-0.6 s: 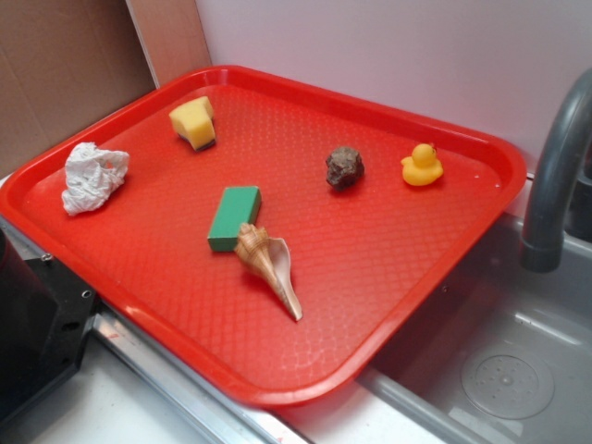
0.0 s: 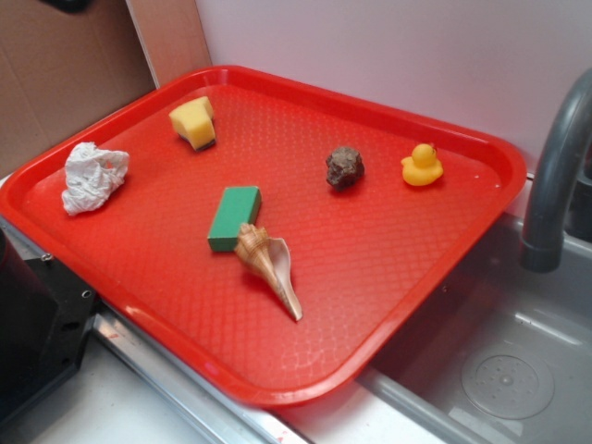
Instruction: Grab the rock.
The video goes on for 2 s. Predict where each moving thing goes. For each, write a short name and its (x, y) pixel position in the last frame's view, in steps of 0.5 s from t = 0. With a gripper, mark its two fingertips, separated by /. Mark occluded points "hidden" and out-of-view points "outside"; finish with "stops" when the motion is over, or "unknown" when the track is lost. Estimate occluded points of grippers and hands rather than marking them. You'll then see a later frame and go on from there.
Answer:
robot's right gripper: outside/(84, 12) (227, 42)/(253, 78) (318, 112)/(345, 156) (359, 169)/(383, 208) (296, 132)/(322, 162)

